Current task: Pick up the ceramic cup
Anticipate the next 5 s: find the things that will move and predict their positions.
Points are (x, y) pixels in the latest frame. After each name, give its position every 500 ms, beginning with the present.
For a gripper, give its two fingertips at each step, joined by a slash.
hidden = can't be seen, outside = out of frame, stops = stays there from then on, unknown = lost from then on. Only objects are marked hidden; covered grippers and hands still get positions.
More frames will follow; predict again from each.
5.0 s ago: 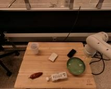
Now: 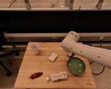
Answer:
robot's right gripper: (69, 56)/(61, 45) (66, 54)/(58, 44) (64, 53)/(55, 44) (61, 52)/(53, 43) (58, 51)/(49, 43) (56, 51)/(47, 43) (54, 50)/(45, 43) (52, 50)/(43, 43) (50, 49)/(41, 42) (49, 49)/(39, 42) (47, 49)/(38, 43)

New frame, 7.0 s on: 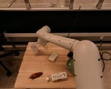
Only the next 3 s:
translucent white cup: (35, 48) (35, 48) (35, 48) (35, 48) (36, 50) (35, 48) (35, 44)
robot's right gripper: (46, 50)/(36, 45) (45, 52)/(35, 47) (43, 53)/(34, 49) (41, 53)/(35, 50) (38, 51)/(38, 51) (38, 49)/(38, 49) (38, 47)/(38, 47)

